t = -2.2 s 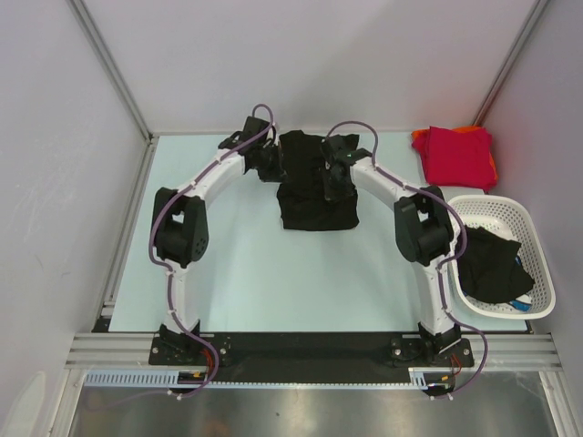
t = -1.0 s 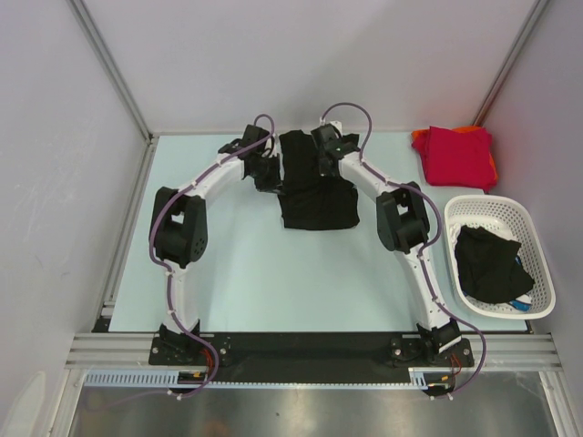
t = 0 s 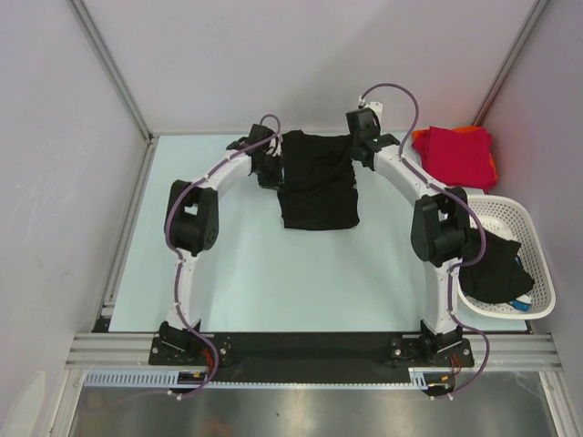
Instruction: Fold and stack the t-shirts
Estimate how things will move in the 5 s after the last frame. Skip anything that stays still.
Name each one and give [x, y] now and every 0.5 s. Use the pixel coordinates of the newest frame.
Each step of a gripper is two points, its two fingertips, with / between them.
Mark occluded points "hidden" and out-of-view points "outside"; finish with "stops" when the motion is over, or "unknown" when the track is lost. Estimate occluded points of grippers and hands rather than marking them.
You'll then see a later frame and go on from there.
robot's left gripper: [284, 190]/[284, 190] [286, 183]/[286, 183] [272, 172]/[289, 167] [260, 189]/[283, 183] [265, 189]/[286, 183] [289, 185]/[289, 185] [290, 176]/[290, 176] [296, 171]/[296, 171] [284, 188]/[306, 182] [273, 187]/[296, 181] [279, 224]/[300, 214]
robot's right gripper: [363, 153]/[363, 153] [358, 165]/[358, 165] [349, 177]/[351, 177] [339, 187]/[355, 189] [330, 183]/[341, 185] [339, 185]/[339, 185] [346, 178]/[346, 178] [350, 181]/[350, 181] [352, 188]/[353, 188] [372, 187]/[386, 190] [364, 218]/[375, 223]

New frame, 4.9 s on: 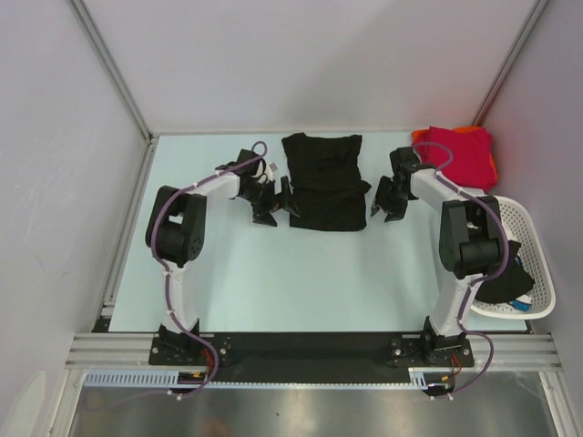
black t-shirt with colourful print: [325, 183] [325, 183] [325, 183] [320, 208] [316, 230] [316, 236] stops
robot's left gripper: [278, 225]/[299, 215] [287, 218]/[307, 208] [305, 218]/[305, 218] [294, 240]/[294, 240] [286, 278]/[287, 278] [265, 246]/[292, 242] [281, 217]/[307, 217] [270, 222]/[295, 223] [267, 236]/[287, 237] [274, 238]/[291, 239] [284, 239]/[284, 239]
robot's right gripper: [372, 215]/[384, 220] [357, 214]/[367, 219] [358, 216]/[358, 216] [359, 236]/[359, 236] [360, 272]/[360, 272] [359, 209]/[373, 212] [344, 207]/[353, 208] [337, 192]/[345, 193] [345, 227]/[352, 228] [347, 228]/[355, 229] [352, 233]/[352, 233]

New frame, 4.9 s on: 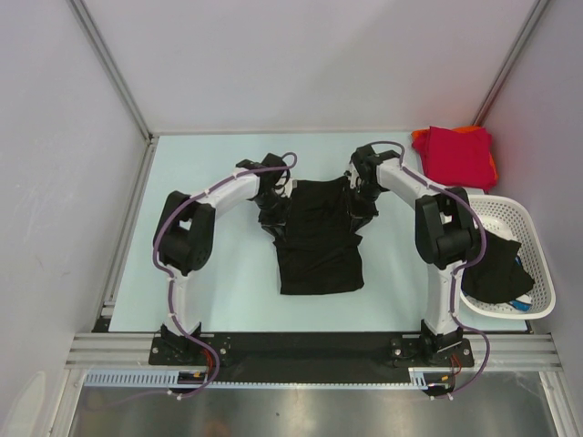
robot's left gripper: [282, 239]/[286, 239] [284, 238]/[284, 238] [288, 218]/[288, 218] [268, 226]/[295, 229] [265, 212]/[294, 215] [264, 216]/[292, 219] stops
robot's right gripper: [350, 231]/[352, 231] [355, 232]/[355, 232] [350, 228]/[355, 228] [351, 229]/[356, 229] [359, 233]/[364, 233] [359, 238]/[363, 239] [357, 242]/[363, 243] [358, 241]/[361, 242] [357, 231]/[357, 231] [355, 218]/[355, 218] [345, 219]/[358, 219]

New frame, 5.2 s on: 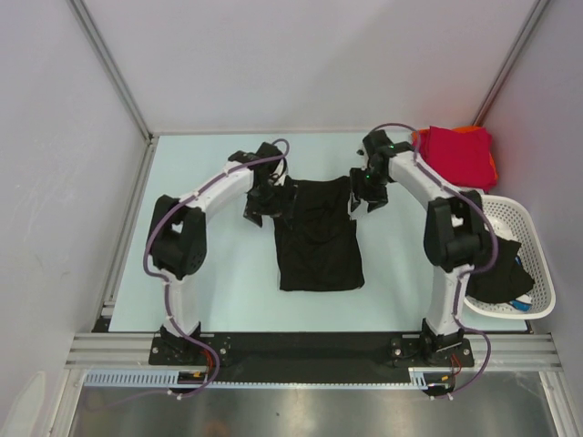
black t-shirt with colourful print: [315, 234] [315, 234] [315, 234] [315, 234] [315, 234] [315, 232] [314, 218] [313, 212] [312, 208] [311, 205] [310, 203]
robot's left gripper: [262, 225]/[290, 226] [259, 258]/[284, 251] [280, 287]/[304, 279] [294, 285]/[318, 277] [290, 285]/[315, 277] [294, 286]/[294, 286] [289, 254]/[289, 254] [288, 240]/[288, 240] [287, 224]/[287, 224] [288, 206]/[288, 206] [274, 202]/[296, 194]
robot's right gripper: [353, 210]/[368, 211] [362, 244]/[374, 249] [362, 268]/[372, 274] [364, 275]/[375, 281] [350, 277]/[359, 283] [352, 279]/[352, 279] [354, 243]/[354, 243] [350, 230]/[350, 230] [344, 210]/[344, 210] [341, 196]/[341, 196] [333, 187]/[336, 188]

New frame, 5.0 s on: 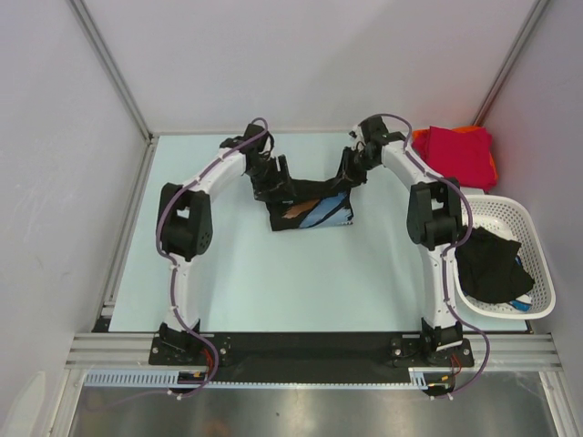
robot's left gripper: [276, 202]/[294, 194] [273, 192]/[297, 181] [270, 185]/[293, 175] [276, 164]/[276, 164] [288, 206]/[288, 206] [283, 185]/[283, 185] [281, 185]/[281, 185] [240, 187]/[262, 174] [246, 222]/[266, 208] [261, 166]/[280, 152] [343, 173]/[360, 162]
robot's right gripper: [333, 187]/[336, 188] [328, 174]/[336, 178] [331, 161]/[351, 169] [330, 146]/[330, 146] [318, 187]/[318, 187] [332, 182]/[332, 182] [341, 184]/[341, 184] [368, 156]/[380, 162] [364, 190]/[379, 200] [380, 162]/[398, 169] [433, 150]/[458, 156]

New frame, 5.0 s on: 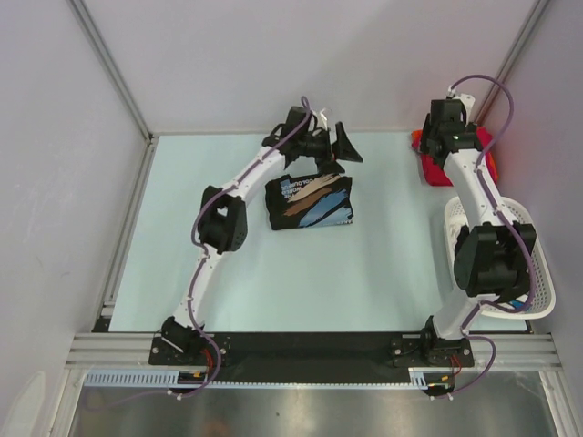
black t-shirt with colourful print: [310, 201] [310, 201] [310, 201] [310, 201] [311, 201] [312, 202] [310, 202] [309, 201] [331, 189] [351, 169] [375, 154]
robot's left gripper: [344, 169]/[360, 158] [256, 152]/[275, 138] [239, 208]/[263, 198] [239, 215]/[263, 205] [241, 213]/[265, 204] [242, 214]/[266, 205] [244, 216]/[268, 207] [245, 216]/[268, 208] [247, 213]/[270, 204] [258, 210]/[282, 204] [262, 213]/[286, 207]
robot's right gripper: [432, 149]/[457, 154] [379, 168]/[395, 174] [342, 190]/[354, 198] [333, 195]/[346, 203] [334, 202]/[351, 204] [344, 204]/[362, 205] [333, 204]/[348, 204] [336, 203]/[336, 203] [359, 187]/[359, 187] [380, 157]/[380, 157] [403, 142]/[403, 142]

